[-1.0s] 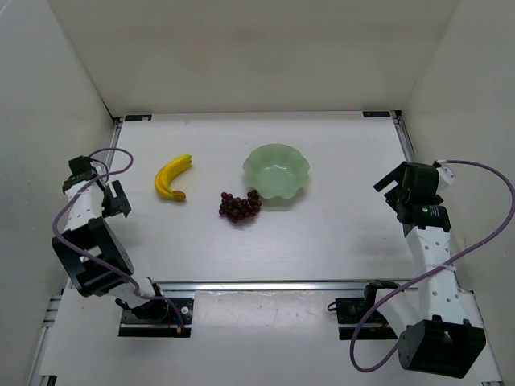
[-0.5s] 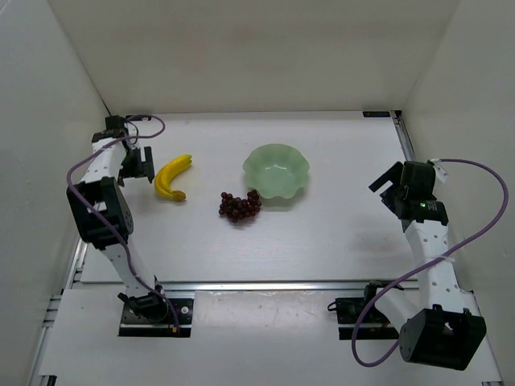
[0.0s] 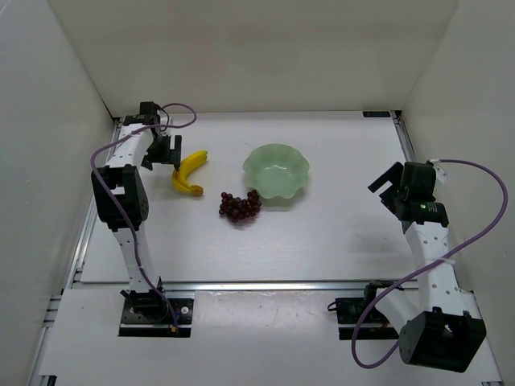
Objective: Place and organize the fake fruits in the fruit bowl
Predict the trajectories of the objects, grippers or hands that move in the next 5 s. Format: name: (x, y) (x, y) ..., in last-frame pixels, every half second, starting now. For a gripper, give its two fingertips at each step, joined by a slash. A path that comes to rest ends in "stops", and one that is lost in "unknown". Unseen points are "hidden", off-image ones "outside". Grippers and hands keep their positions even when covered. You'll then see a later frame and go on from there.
yellow banana bunch: (188, 173) (191, 171) (192, 169) (209, 161) (277, 153) hidden hidden (274, 169) stops
dark red grape bunch: (240, 207) (240, 207) (240, 207) (240, 207) (240, 207) (240, 207) (240, 207) (240, 207) (232, 209) (274, 139) (285, 168)
robot's left gripper: (152, 169)/(177, 169) (172, 164)/(196, 167) (174, 173)/(196, 178) (194, 152)/(207, 157) (279, 130)/(290, 140) (265, 140)/(282, 158) (187, 96)/(214, 108) (123, 137)/(153, 140) (125, 141)/(154, 142) (121, 146)/(150, 146) (120, 149)/(150, 149)
robot's right gripper: (375, 186)/(396, 207) (374, 186)/(395, 207) (374, 186)/(396, 206) (374, 187)/(396, 207) (374, 188)/(396, 209) (361, 187)/(386, 203) (260, 204)/(279, 185) (231, 221)/(243, 199) (230, 215)/(231, 212) (277, 136)/(284, 136) (276, 163)/(289, 167)

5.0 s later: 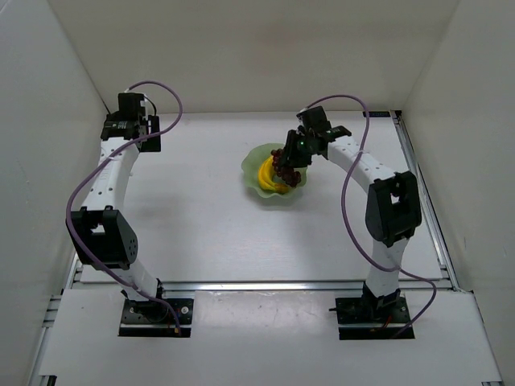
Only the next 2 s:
robot's left gripper: (120, 148)/(149, 148) (116, 151)/(146, 150) (102, 175)/(131, 168) stops
robot's right gripper: (279, 164)/(286, 166) (280, 147)/(304, 151) (357, 183)/(379, 199) (358, 189)/(380, 205) (357, 191)/(379, 207)

